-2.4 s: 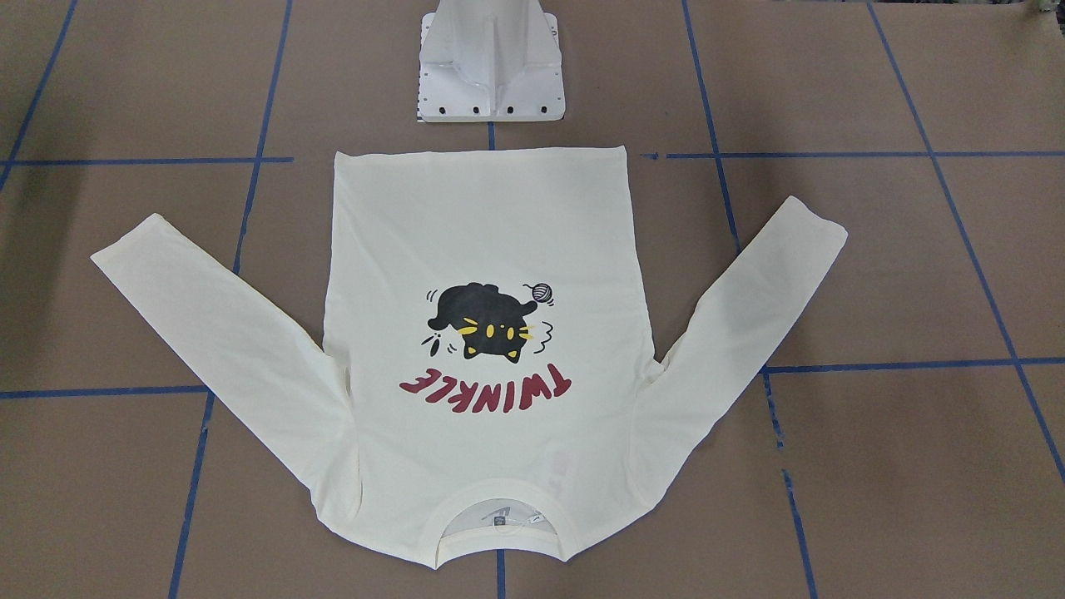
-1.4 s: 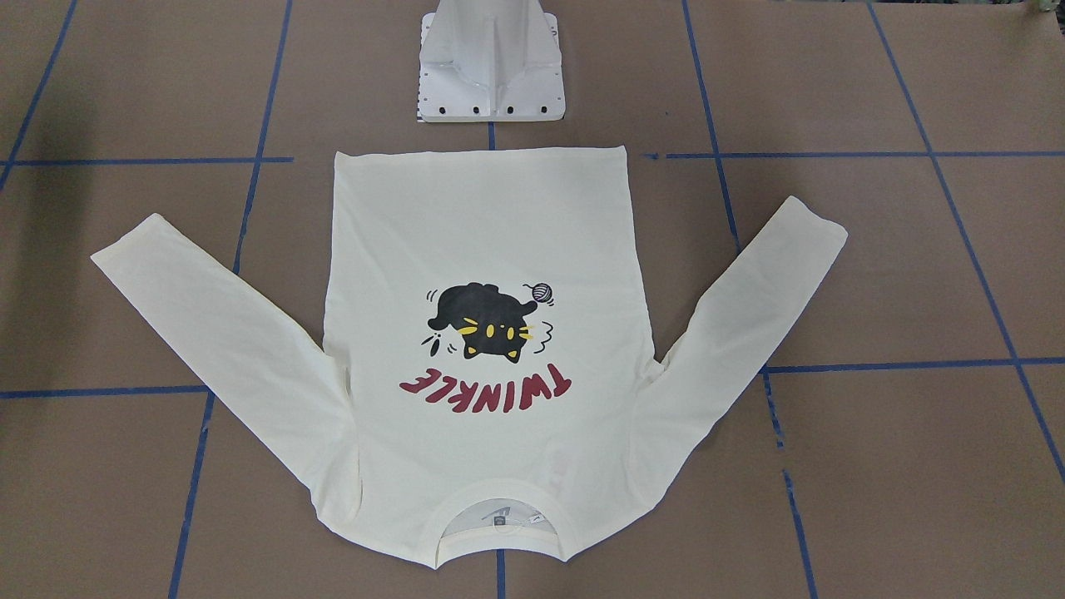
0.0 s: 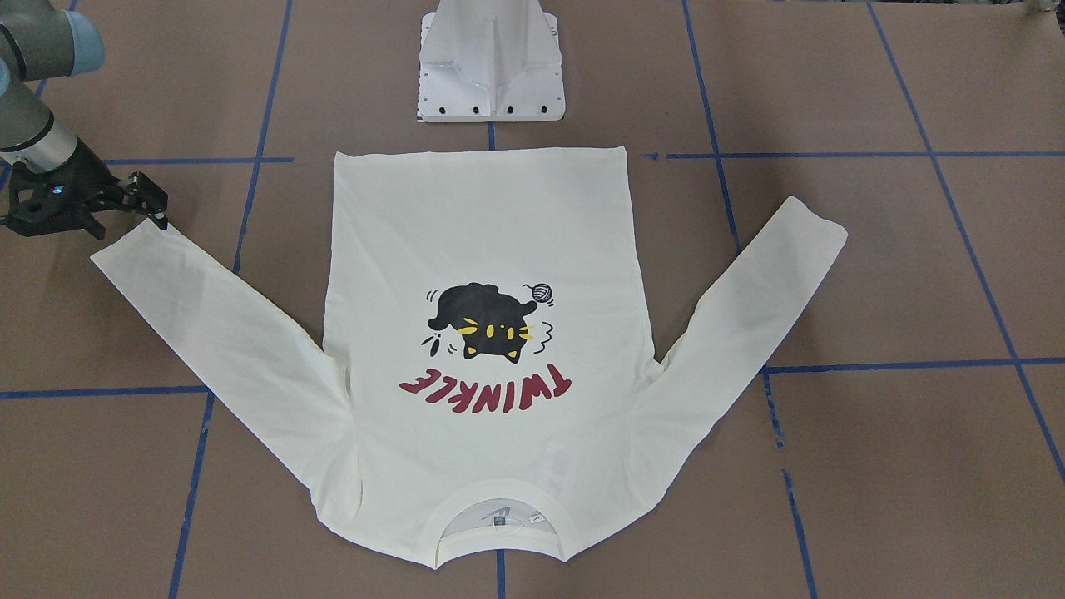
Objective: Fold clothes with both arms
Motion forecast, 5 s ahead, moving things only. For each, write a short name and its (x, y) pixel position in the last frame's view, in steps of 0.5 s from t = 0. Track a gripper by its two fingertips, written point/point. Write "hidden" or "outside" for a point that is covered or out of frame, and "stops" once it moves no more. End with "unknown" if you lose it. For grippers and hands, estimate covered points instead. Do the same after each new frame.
cream long-sleeve shirt: (489, 353) (489, 353) (489, 353) (489, 353) (489, 353) (489, 353) (489, 353) (489, 353) (489, 353) (497, 354) (510, 357)
robot's right gripper: (164, 228)/(106, 237) (164, 233)/(106, 240) (158, 238)/(100, 243) (151, 241)/(102, 245) (144, 243)/(110, 246) (147, 242)/(101, 245) (146, 242)/(99, 245) (141, 244)/(111, 246) (133, 245)/(131, 246) (209, 264)/(207, 265) (365, 334)/(363, 334)

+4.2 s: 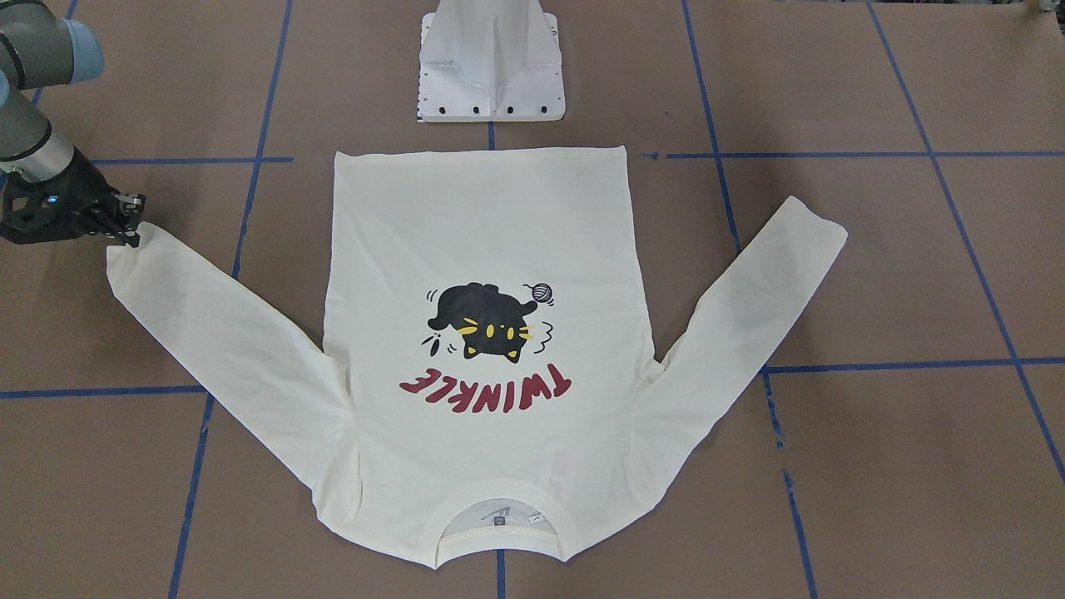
cream long-sleeve shirt: (489, 353) (503, 355) (516, 358) (526, 359) stops
robot's left gripper: outside outside outside outside outside outside outside/(1036, 253) (915, 248)/(866, 252) (847, 213)/(805, 228) (843, 214)/(802, 233) (841, 216)/(801, 235)
robot's right gripper: (152, 246)/(150, 246) (265, 291)/(263, 291) (459, 363)/(457, 363) (613, 368)/(611, 368) (656, 353)/(654, 354) (710, 344)/(668, 360) (697, 314)/(625, 330) (524, 308)/(449, 318) (375, 295)/(296, 308) (362, 293)/(283, 306) (361, 294)/(282, 306)

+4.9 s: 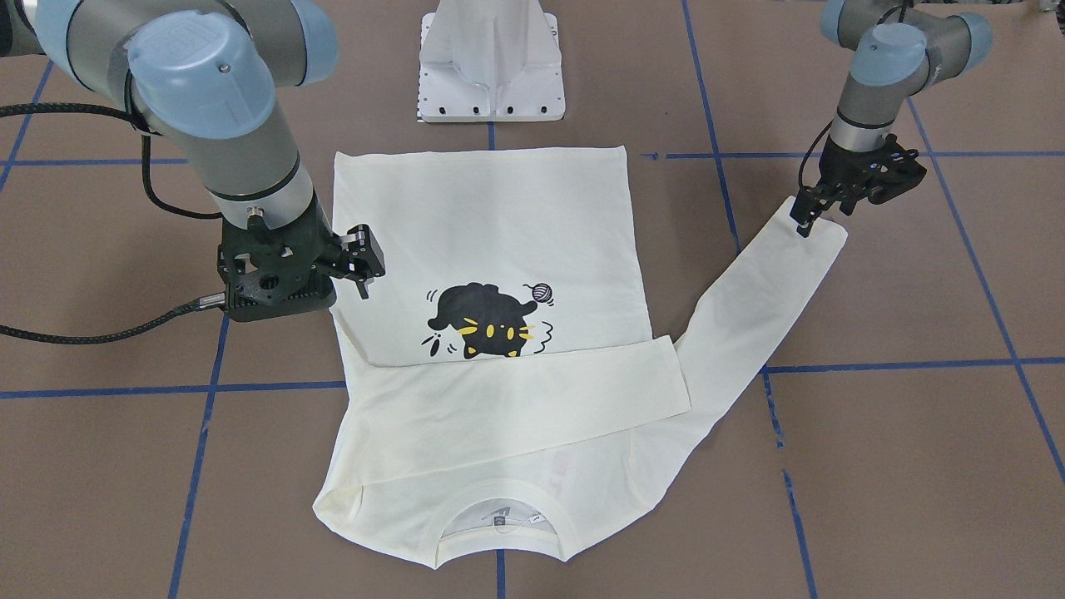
cream long-sleeve shirt: (526, 359) (526, 359) (526, 358) (525, 358) (522, 360) (514, 361) (505, 362) stops
robot's left gripper: (842, 216)/(802, 236) (831, 216)/(796, 235) (816, 223)/(796, 233) (798, 223)/(796, 225) (770, 230)/(768, 231) (757, 292)/(754, 292) (598, 382)/(595, 383) (463, 406)/(460, 407) (409, 421)/(399, 425) (415, 410)/(359, 426) (507, 360)/(445, 371)
robot's right gripper: (361, 294)/(282, 306) (362, 292)/(283, 305) (363, 291)/(284, 304) (362, 291)/(283, 304) (334, 278)/(256, 290) (265, 243)/(191, 251) (239, 230)/(165, 235) (240, 230)/(166, 236) (244, 230)/(170, 236) (248, 230)/(175, 235) (320, 214)/(254, 218)

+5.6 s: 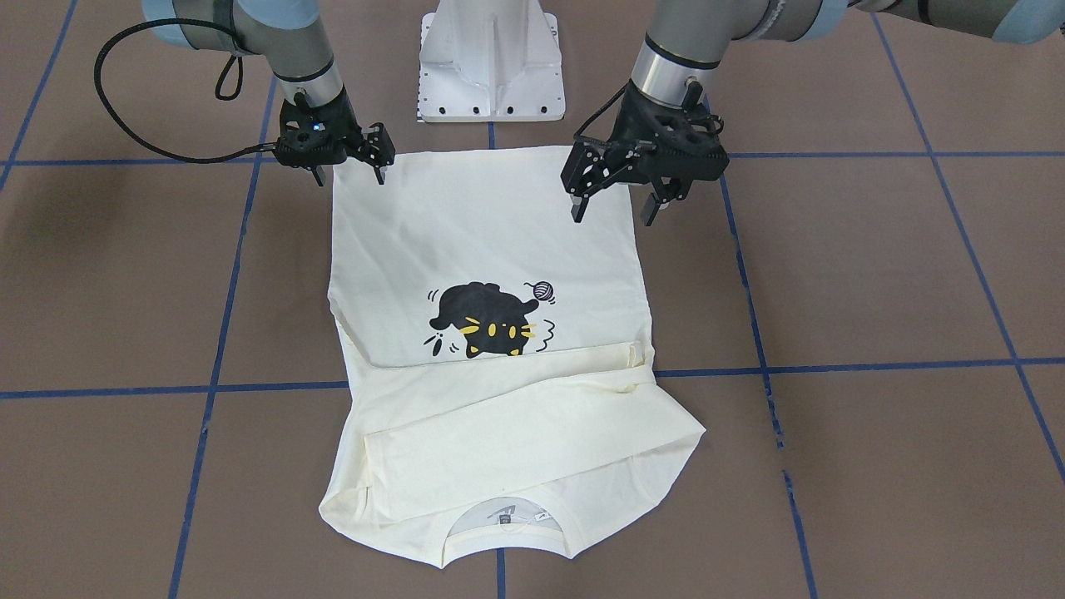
robot's left gripper: (639, 230)/(575, 227) (641, 202)/(578, 196) (639, 202)/(575, 195) (640, 202)/(576, 195) (639, 201)/(575, 195) (640, 202)/(577, 196) (635, 184)/(582, 186) (631, 150)/(586, 158) (639, 148)/(600, 157) (639, 152)/(606, 161) (632, 155)/(611, 161)
robot's right gripper: (381, 184)/(326, 186) (376, 167)/(325, 167) (375, 162)/(328, 161) (357, 164)/(338, 163) (351, 163)/(334, 162) (344, 162)/(343, 162) (355, 155)/(353, 155) stops

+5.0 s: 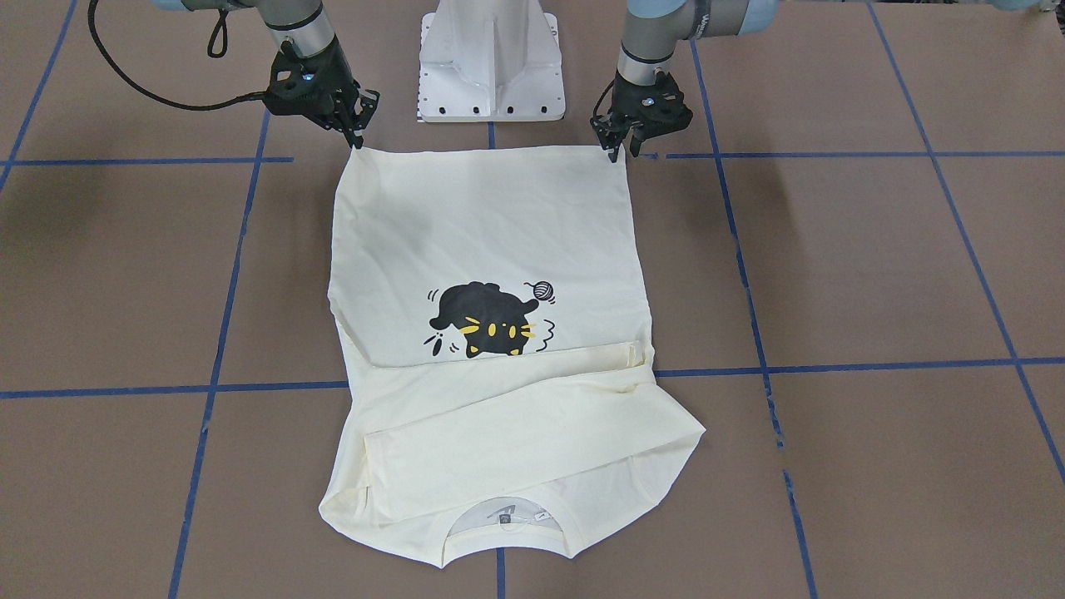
cream long-sleeve shirt: (498, 363) (498, 363) (498, 363) (499, 321) (500, 275) (499, 266) (499, 267) (504, 293) (506, 312) (502, 319) (499, 323)
robot's left gripper: (632, 156)/(612, 161) (620, 156)/(614, 157) (618, 154)/(617, 154) (624, 114)/(623, 114) (619, 37)/(618, 37) (625, 49)/(625, 49) (647, 103)/(647, 103) (666, 146)/(665, 146) (692, 213)/(691, 213) (700, 285)/(699, 285) (689, 312)/(688, 312)
robot's right gripper: (359, 148)/(358, 148) (358, 147)/(357, 147) (358, 146)/(357, 146) (353, 115)/(352, 115) (332, 27)/(331, 27) (352, 58)/(351, 59) (336, 125)/(335, 125) (336, 191)/(335, 191) (337, 267)/(335, 267) (326, 354)/(324, 354) (343, 389)/(341, 389)

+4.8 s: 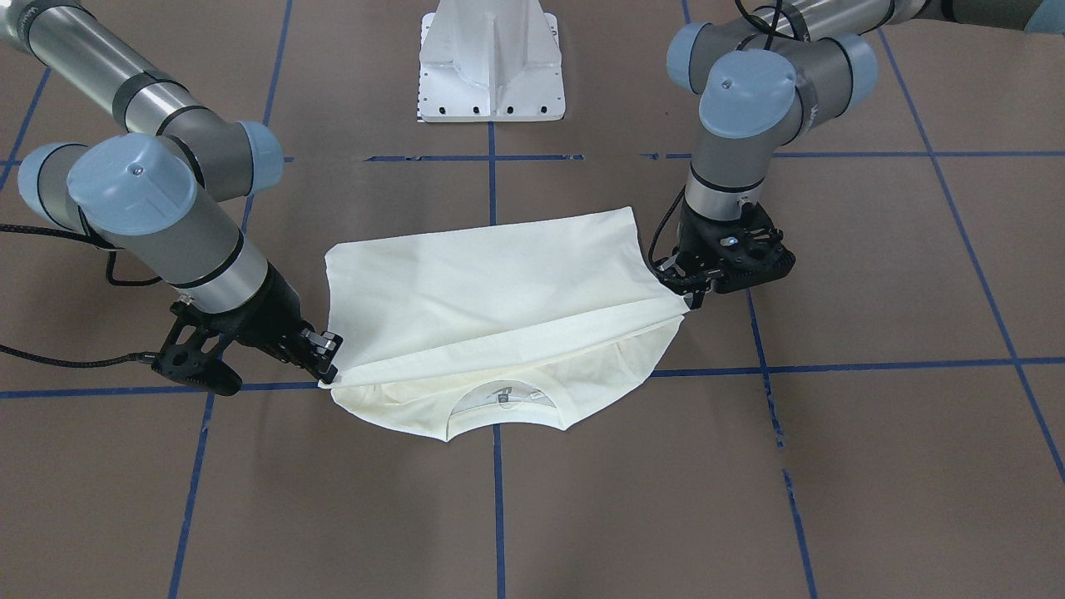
cream long-sleeve shirt: (499, 323) (499, 323) (499, 323) (499, 323) (499, 323) (500, 323) (500, 323) (492, 315) (447, 278) (402, 241) (385, 227)
robot's left gripper: (692, 305)/(691, 305) (682, 318)/(681, 318) (687, 321)/(665, 330) (707, 297)/(649, 317) (705, 280)/(646, 299) (708, 276)/(648, 294) (708, 274)/(649, 293) (706, 273)/(647, 291) (702, 271)/(643, 288) (685, 257)/(626, 273) (633, 227)/(578, 241)
robot's right gripper: (329, 378)/(328, 378) (353, 394)/(352, 393) (367, 394)/(340, 389) (375, 321)/(319, 317) (352, 265)/(299, 263) (369, 266)/(318, 265) (363, 275)/(325, 273) (347, 272)/(346, 272) (319, 199)/(318, 199) (289, 104)/(287, 104) (325, 94)/(301, 98)

